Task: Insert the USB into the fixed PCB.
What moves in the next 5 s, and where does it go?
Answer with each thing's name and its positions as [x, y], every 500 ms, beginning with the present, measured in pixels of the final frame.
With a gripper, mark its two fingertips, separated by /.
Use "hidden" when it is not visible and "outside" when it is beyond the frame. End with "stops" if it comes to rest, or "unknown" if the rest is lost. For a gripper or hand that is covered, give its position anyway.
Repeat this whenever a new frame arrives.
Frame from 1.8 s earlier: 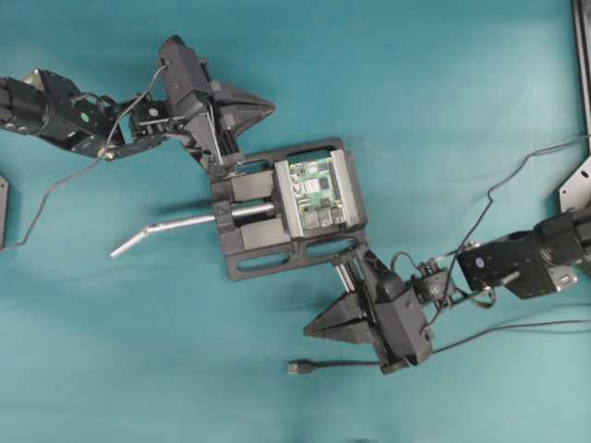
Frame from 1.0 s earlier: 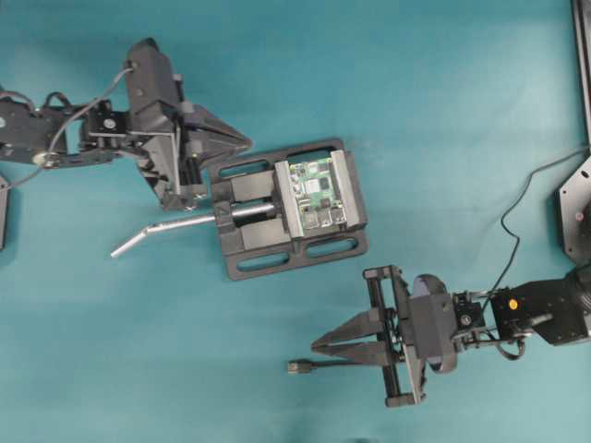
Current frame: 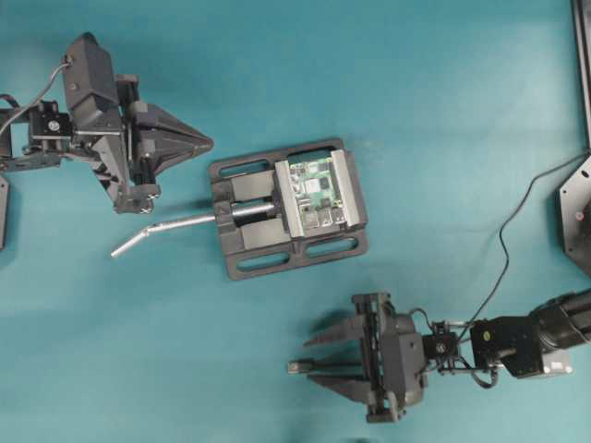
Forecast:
USB plug on black cable: [300, 367] [300, 367] [300, 367] [302, 363] [304, 355] [310, 322] [320, 280] [320, 278] [329, 273] [340, 265] [345, 255]
robot's left gripper: [208, 143]/[210, 153] [194, 145]/[196, 155] [174, 146]/[176, 156] [143, 152]/[144, 163] [93, 151]/[93, 162] [67, 158]/[67, 168] [56, 164]/[56, 175] stops
robot's right gripper: [308, 385]/[305, 341] [311, 393]/[309, 350] [310, 395]/[308, 353] [309, 365]/[311, 348] [308, 361]/[310, 344] [311, 341]/[316, 323] [321, 292]/[334, 279] [312, 294]/[327, 286] [327, 280]/[343, 275] [333, 276]/[350, 271] [339, 265]/[356, 262]

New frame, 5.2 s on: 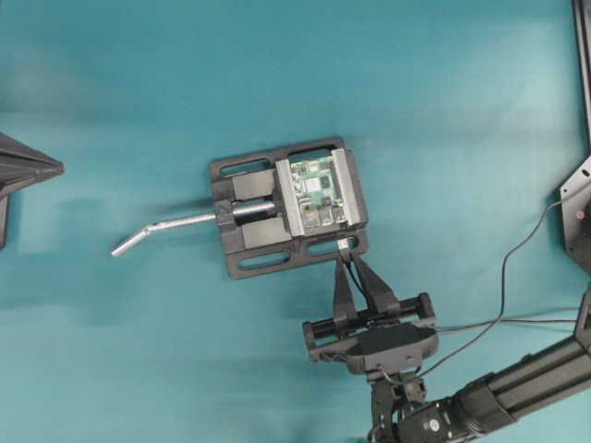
USB plug on black cable: [345, 251] [346, 237] [344, 237] [344, 233] [344, 230] [344, 230] [343, 229] stops
robot's right gripper: [338, 259]/[355, 256] [340, 245]/[357, 243] [337, 246]/[354, 243] [337, 241]/[354, 239] [338, 237]/[355, 235] [337, 235]/[354, 233] [336, 232]/[353, 230] [336, 228]/[353, 226] [334, 227]/[351, 226] [334, 225]/[351, 223] [332, 218]/[349, 216]

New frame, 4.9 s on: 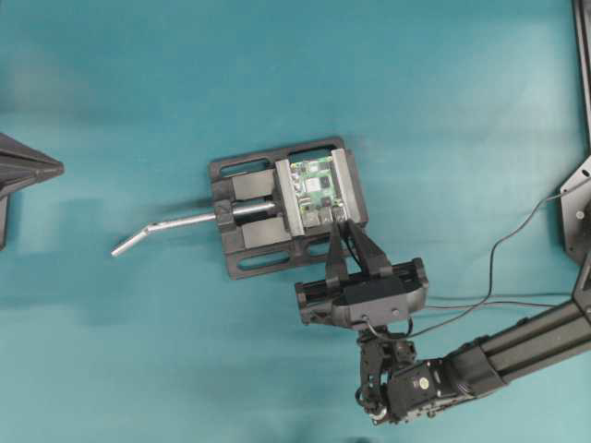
robot's right gripper: [332, 219]/[349, 217] [332, 217]/[349, 216] [335, 221]/[351, 220] [336, 226]/[353, 224] [338, 229]/[354, 228] [330, 248]/[368, 243] [336, 248]/[374, 242] [356, 237]/[394, 223] [372, 224]/[398, 195] [368, 225]/[377, 187] [411, 214]/[414, 174]

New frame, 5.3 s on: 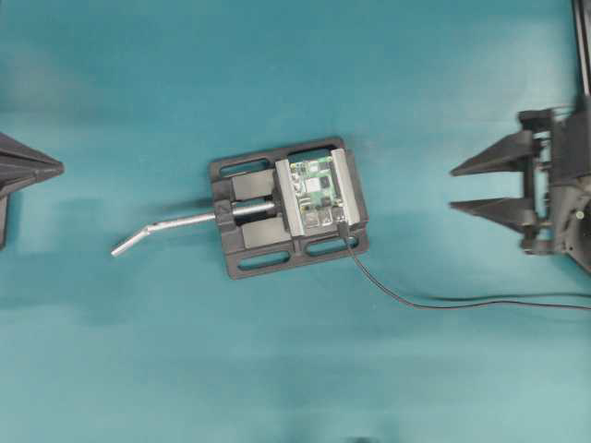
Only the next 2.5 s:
robot's right gripper: [460, 205]/[461, 165] [515, 225]/[509, 183] [512, 221]/[508, 179] [511, 214]/[509, 172] stops

